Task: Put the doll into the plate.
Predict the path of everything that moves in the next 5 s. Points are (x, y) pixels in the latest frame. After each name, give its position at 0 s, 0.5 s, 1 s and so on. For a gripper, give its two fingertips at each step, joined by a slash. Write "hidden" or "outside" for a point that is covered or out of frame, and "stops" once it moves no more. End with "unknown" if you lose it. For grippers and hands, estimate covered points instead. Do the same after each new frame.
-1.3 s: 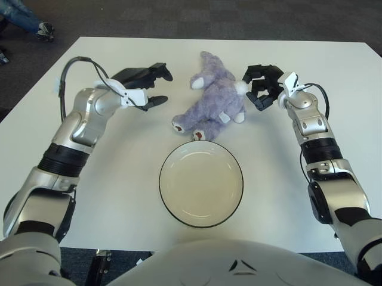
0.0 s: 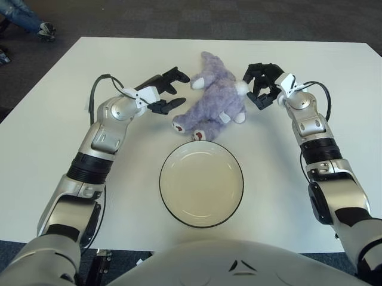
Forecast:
left gripper: (185, 99)/(189, 80) (187, 105)/(193, 88) (189, 110)/(196, 96) (191, 115)/(198, 102) (190, 120)/(196, 105) (188, 124)/(194, 107) (189, 124)/(195, 107) (191, 123)/(196, 105) (196, 122)/(199, 103) (201, 124)/(202, 102) (200, 130)/(201, 106)

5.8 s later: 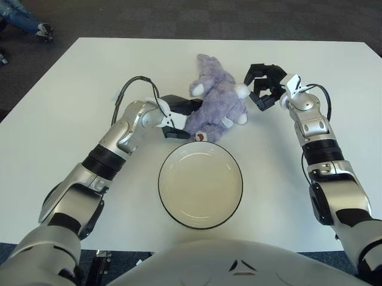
purple plush rabbit: (216, 101) (215, 100) (214, 100) (212, 99) (204, 96) (195, 93) (187, 89) stops
left gripper: (190, 136)/(199, 108) (190, 134)/(198, 107) (189, 131)/(196, 106) (187, 127)/(192, 104) (175, 117)/(179, 98) (162, 107)/(166, 92) (150, 98)/(152, 86) (147, 94)/(149, 82) (152, 93)/(155, 83) (155, 91)/(159, 80) (161, 92)/(165, 80)
right gripper: (250, 94)/(245, 84) (250, 94)/(246, 84) (250, 94)/(246, 85) (250, 94)/(247, 86) (253, 94)/(249, 87) (255, 95)/(252, 87) (258, 95)/(255, 88) (259, 94)/(257, 87) (254, 92)/(253, 84) (251, 88)/(251, 78) (250, 86)/(250, 76)

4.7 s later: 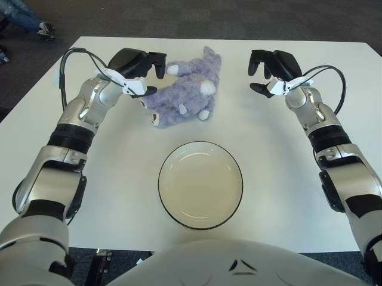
left gripper: (156, 89)/(161, 78) (164, 94)/(168, 81) (170, 92)/(172, 77) (175, 94)/(177, 80) (178, 98)/(181, 85) (179, 100)/(183, 88) (181, 103)/(185, 91) (183, 106)/(188, 94) (185, 108)/(191, 95) (187, 108)/(193, 96) (188, 107)/(193, 94)
right gripper: (250, 85)/(250, 75) (250, 87)/(250, 77) (247, 94)/(245, 82) (242, 92)/(235, 67) (233, 94)/(222, 62) (228, 92)/(216, 58) (222, 90)/(210, 55) (217, 90)/(202, 55) (213, 94)/(196, 60) (210, 99)/(192, 64) (211, 104)/(190, 71)

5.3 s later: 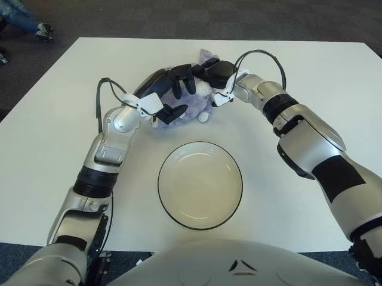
purple plush rabbit: (186, 91) (184, 93) (185, 93) (186, 93) (188, 94) (190, 94) (192, 95) (195, 96) (197, 97) (200, 97) (202, 98)
left gripper: (187, 106)/(193, 94) (187, 106)/(193, 94) (183, 104)/(187, 92) (176, 109)/(179, 87) (170, 114)/(170, 82) (168, 117)/(167, 81) (173, 116)/(171, 86) (177, 115)/(176, 91) (181, 115)/(179, 94) stops
right gripper: (212, 105)/(189, 73) (211, 106)/(189, 74) (211, 106)/(190, 74) (214, 106)/(193, 74) (217, 107)/(196, 74) (219, 106)/(198, 74) (220, 105)/(200, 74) (221, 103)/(202, 74) (222, 102)/(205, 75) (224, 100)/(208, 77) (226, 98)/(211, 79)

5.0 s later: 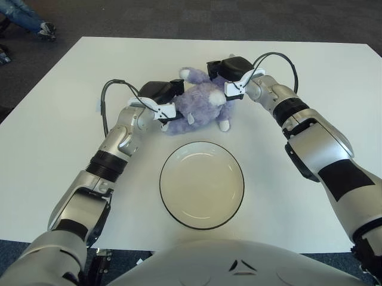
left gripper: (182, 115)/(180, 95) (182, 113)/(180, 93) (183, 111)/(179, 92) (182, 108)/(178, 90) (181, 105)/(177, 87) (179, 100)/(176, 84) (178, 92)/(177, 76) (179, 88)/(178, 71) (179, 87)/(178, 71) (181, 89)/(180, 73) (181, 90)/(180, 75)
right gripper: (226, 98)/(211, 79) (226, 97)/(214, 78) (226, 95)/(217, 77) (227, 93)/(219, 75) (227, 91)/(222, 74) (228, 84)/(226, 71) (228, 79)/(227, 67) (229, 76)/(229, 64) (232, 79)/(231, 67) (232, 88)/(232, 74) (238, 91)/(229, 66)

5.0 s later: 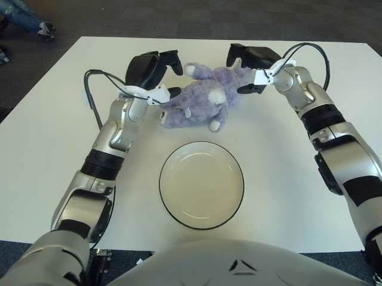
left gripper: (181, 90)/(180, 75) (180, 91)/(179, 77) (181, 92)/(180, 79) (181, 93)/(180, 79) (182, 93)/(181, 80) (184, 94)/(182, 81) (184, 95)/(183, 82) (184, 96)/(184, 82) (182, 101)/(183, 85) (181, 114)/(180, 92) (179, 123)/(181, 92)
right gripper: (238, 91)/(229, 66) (240, 94)/(226, 64) (240, 97)/(223, 63) (239, 101)/(220, 64) (237, 105)/(216, 67) (235, 108)/(212, 71) (232, 110)/(210, 74) (228, 111)/(210, 75) (226, 112)/(210, 76) (226, 112)/(211, 76) (227, 111)/(214, 75)

